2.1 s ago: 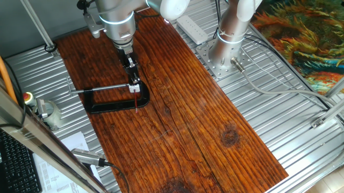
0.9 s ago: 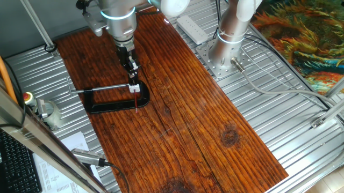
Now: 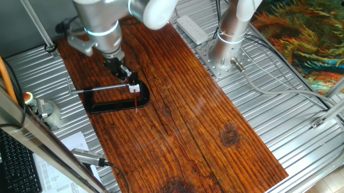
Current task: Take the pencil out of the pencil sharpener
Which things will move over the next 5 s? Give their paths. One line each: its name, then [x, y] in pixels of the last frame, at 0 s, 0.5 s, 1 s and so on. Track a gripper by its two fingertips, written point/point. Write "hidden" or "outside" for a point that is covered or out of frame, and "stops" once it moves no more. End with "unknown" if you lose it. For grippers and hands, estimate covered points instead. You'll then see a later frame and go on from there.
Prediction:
gripper: [122, 82]/[122, 82] [122, 88]/[122, 88] [125, 92]/[125, 92] [126, 96]/[126, 96] [127, 97]/[127, 97] [127, 98]/[127, 98] [127, 98]/[127, 98] [128, 98]/[128, 98] [133, 97]/[128, 97] stops

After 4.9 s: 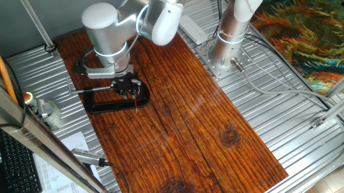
gripper: [133, 97]/[128, 97] [133, 97]/[128, 97] [133, 97]/[128, 98] [134, 101]/[129, 101] [136, 100]/[131, 100] [136, 100]/[132, 101] [137, 102]/[132, 103] stops

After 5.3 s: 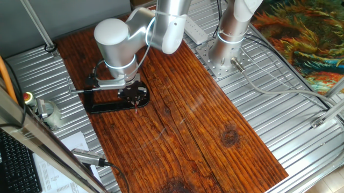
red pencil: [135, 100] [135, 101] [135, 102] [135, 103] [134, 105] [134, 106] [133, 107] [132, 109] [130, 113] [128, 116] [127, 119]
gripper: [136, 103]/[135, 103] [136, 105]/[135, 105] [136, 106]/[135, 106] [136, 106]/[134, 106] [135, 109]/[134, 109] [135, 111]/[134, 111] [135, 111]/[133, 111] [133, 113]/[132, 113] [131, 116]/[130, 116] [128, 120]/[127, 120] [129, 122]/[127, 122]

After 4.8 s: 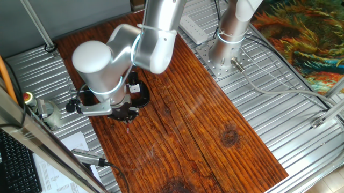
red pencil: [127, 118] [126, 120] [125, 123] [125, 125] [127, 126] [129, 128] [131, 129] [133, 130] stops
gripper: [129, 121]/[128, 121] [128, 124]/[126, 124] [127, 128]/[126, 128] [127, 128]/[126, 129] [127, 128]/[126, 128] [130, 131]/[129, 131] [133, 135]/[132, 135] stops

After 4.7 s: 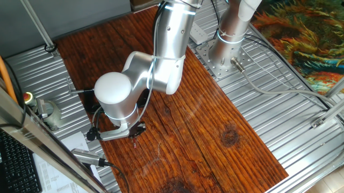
gripper: [134, 136]/[133, 137] [134, 137]/[133, 137] [134, 137]/[133, 137] [136, 136]/[131, 137] [136, 136]/[131, 137] [131, 130]/[125, 131] [125, 120]/[125, 120] [116, 107]/[116, 107] [113, 104]/[113, 104] [112, 102]/[112, 102] [103, 83]/[103, 83]

